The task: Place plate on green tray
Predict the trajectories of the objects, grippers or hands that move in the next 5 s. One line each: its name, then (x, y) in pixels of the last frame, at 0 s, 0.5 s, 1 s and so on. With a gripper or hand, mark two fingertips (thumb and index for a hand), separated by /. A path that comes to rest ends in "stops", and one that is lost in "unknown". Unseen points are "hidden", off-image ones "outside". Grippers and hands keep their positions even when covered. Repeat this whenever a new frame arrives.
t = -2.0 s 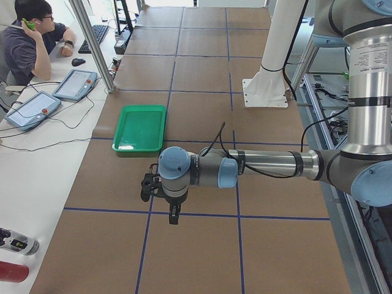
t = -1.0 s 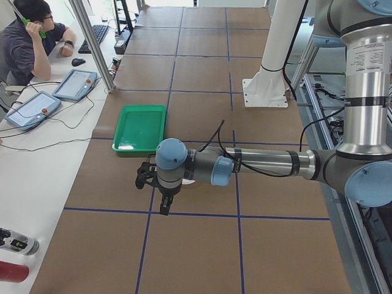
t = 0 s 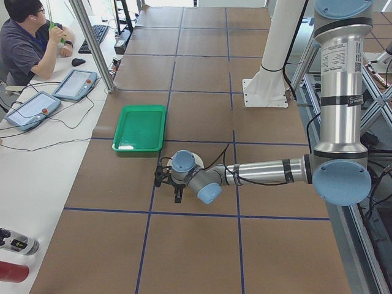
white plate with yellow utensil: (186, 168) (186, 168) (186, 168) (186, 168) (186, 168) (188, 167) (193, 163) (195, 158) (178, 142) (162, 126) (152, 124)
black robot gripper: (178, 203)/(178, 198) (178, 199)/(179, 195) (179, 195)/(180, 191) (180, 193)/(180, 189) (181, 192)/(181, 188) (183, 190)/(183, 187) (186, 188)/(187, 185) (186, 183)/(187, 180) (170, 166)/(171, 163) (154, 149)/(155, 146) (146, 144)/(147, 141)
hand on the left: (56, 27)/(64, 32) (59, 30)/(66, 36) (62, 32)/(67, 39) (41, 27)/(45, 33) outside outside outside outside outside outside outside
hand on the right: (61, 51)/(64, 55) outside outside (37, 24)/(41, 20) (25, 16)/(29, 11) (12, 9)/(15, 4) (8, 10)/(10, 5) (5, 11)/(5, 6) (4, 12)/(4, 6) stops

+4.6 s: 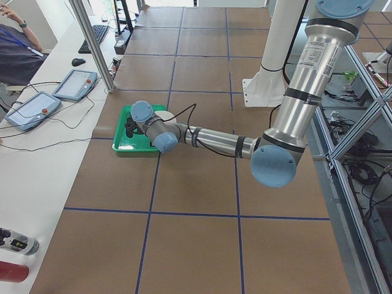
white plate with yellow utensil: (159, 124) (150, 124) (144, 125) stops
black robot gripper: (152, 146)/(153, 143) (145, 144)/(146, 141) (141, 143)/(142, 140) (144, 144)/(144, 141) (144, 145)/(145, 142) (143, 147)/(144, 143) (138, 154)/(139, 150) (136, 164)/(138, 160) (156, 195)/(157, 191) (173, 221)/(174, 217) (175, 223)/(175, 219)

